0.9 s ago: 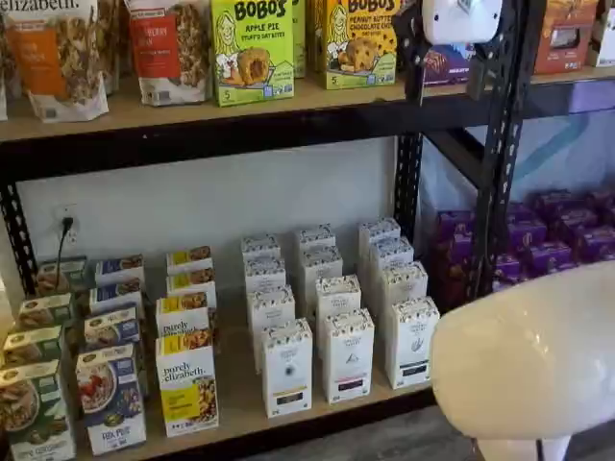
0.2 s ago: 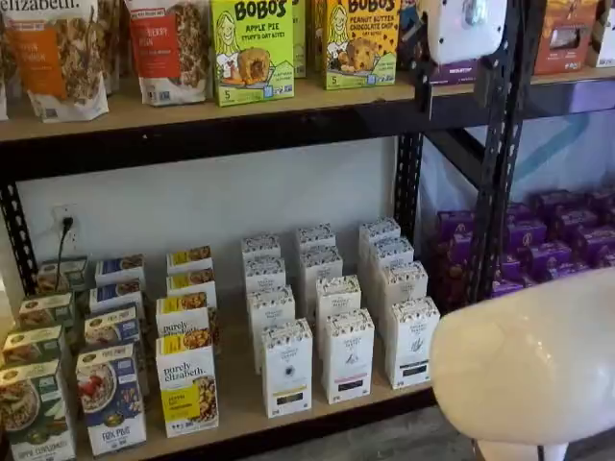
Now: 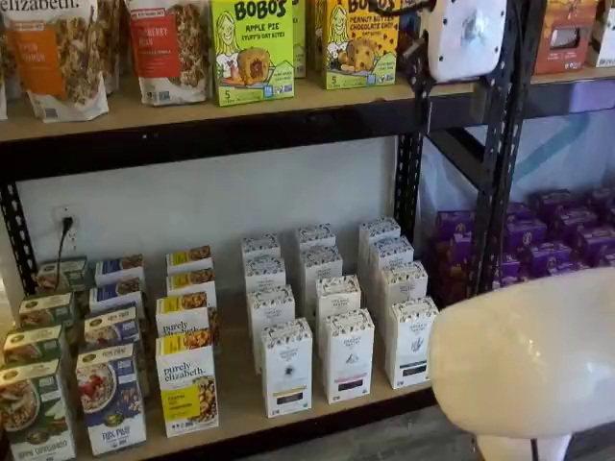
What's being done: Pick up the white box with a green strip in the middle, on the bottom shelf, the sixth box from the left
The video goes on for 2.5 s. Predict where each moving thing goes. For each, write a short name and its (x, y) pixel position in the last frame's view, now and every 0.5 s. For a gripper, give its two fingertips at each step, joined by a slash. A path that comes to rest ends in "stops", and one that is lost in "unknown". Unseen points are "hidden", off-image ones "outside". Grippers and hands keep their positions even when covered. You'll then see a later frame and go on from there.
robot gripper with black fingers: (426, 133)/(479, 121) (423, 199)/(470, 185) (425, 257)/(465, 244) (421, 305)/(460, 291) (413, 327)/(452, 315) (401, 333)/(441, 322)

